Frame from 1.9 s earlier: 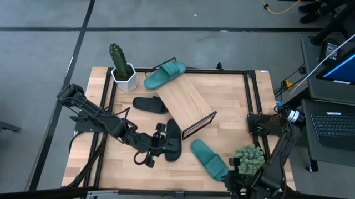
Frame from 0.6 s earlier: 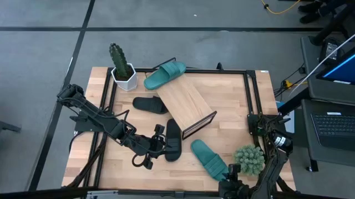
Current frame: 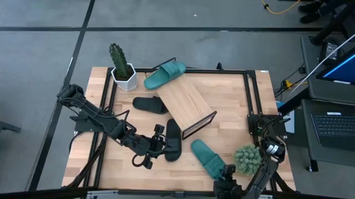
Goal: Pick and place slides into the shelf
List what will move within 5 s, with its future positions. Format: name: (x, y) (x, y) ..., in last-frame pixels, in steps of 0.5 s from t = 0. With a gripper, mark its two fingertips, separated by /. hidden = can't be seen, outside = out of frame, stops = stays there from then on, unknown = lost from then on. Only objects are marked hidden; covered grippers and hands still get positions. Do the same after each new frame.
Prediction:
green slide sandal: (210, 160) (210, 160) (207, 164) (205, 167) (201, 173) (196, 178) (190, 177) (185, 171) (183, 165) (184, 169) (186, 171)
robot's left gripper: (171, 148)/(170, 152) (171, 148)/(170, 152) (171, 148)/(170, 152) (171, 148)/(170, 152) (171, 148)/(170, 152) (172, 148)/(170, 152) (172, 148)/(171, 152) (175, 150)/(174, 154) (177, 152)/(175, 155) stops
robot's right gripper: (219, 176)/(220, 169) (217, 173)/(218, 167) (217, 171)/(218, 171) (214, 176)/(214, 175) (211, 181)/(211, 181) (208, 183)/(208, 183) (202, 178)/(202, 178) (197, 171)/(197, 171) (193, 165)/(193, 165) (193, 165)/(193, 165) (196, 169)/(196, 169)

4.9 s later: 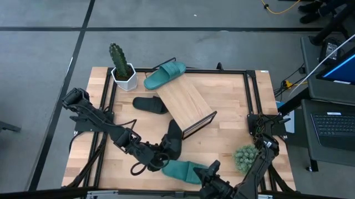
robot's left gripper: (177, 154)/(175, 157) (180, 155)/(178, 158) (180, 159)/(178, 161) (181, 157)/(179, 160) (181, 157)/(179, 160) (181, 157)/(179, 159) (186, 153)/(184, 156) (186, 165)/(184, 166) (186, 168)/(184, 169) (188, 167)/(186, 168) (186, 170)/(184, 171)
robot's right gripper: (195, 167)/(195, 167) (207, 180)/(207, 180) (207, 168)/(207, 168) (203, 169)/(203, 169) (205, 164)/(205, 164) (210, 150)/(210, 150) stops

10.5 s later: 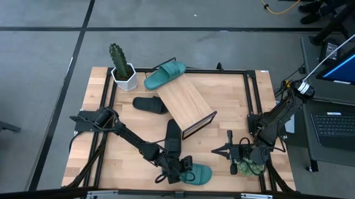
green slide sandal: (187, 173) (187, 173) (187, 173) (188, 173) (190, 172) (191, 170) (187, 156) (186, 137) (185, 118) (185, 98) (182, 93)
robot's left gripper: (191, 171)/(186, 172) (192, 172)/(188, 173) (191, 172)/(188, 173) (189, 172)/(189, 172) (192, 171)/(192, 171) (192, 169)/(192, 169) (187, 155)/(187, 155) (185, 128)/(185, 128) (187, 104)/(187, 104) (187, 93)/(187, 93) (184, 88)/(184, 88)

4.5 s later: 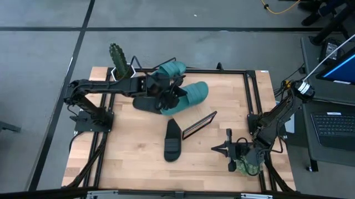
green slide sandal: (185, 98) (182, 93) (180, 89) (178, 89) (176, 88) stops
robot's left gripper: (187, 93)/(187, 93) (184, 88)/(184, 88) (182, 84)/(182, 84) (180, 83)/(180, 83) (177, 83)/(177, 83) (177, 83)/(177, 83) (176, 82)/(176, 82) (176, 82)/(176, 82) (177, 80)/(176, 81) (177, 80)/(176, 81) (178, 83)/(177, 84)

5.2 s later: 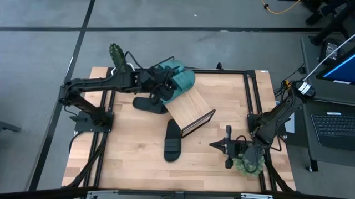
robot's left gripper: (178, 86)/(177, 88) (178, 101)/(177, 103) (175, 114)/(175, 116) (160, 108)/(161, 109) (157, 107)/(158, 109) stops
robot's right gripper: (210, 145)/(210, 145) (212, 138)/(212, 138) (206, 126)/(206, 126) (200, 112)/(200, 112) (188, 103)/(188, 103) (180, 104)/(180, 104) (178, 98)/(178, 98) (178, 97)/(178, 97) (175, 98)/(175, 98) (174, 95)/(174, 95) (173, 94)/(173, 94)

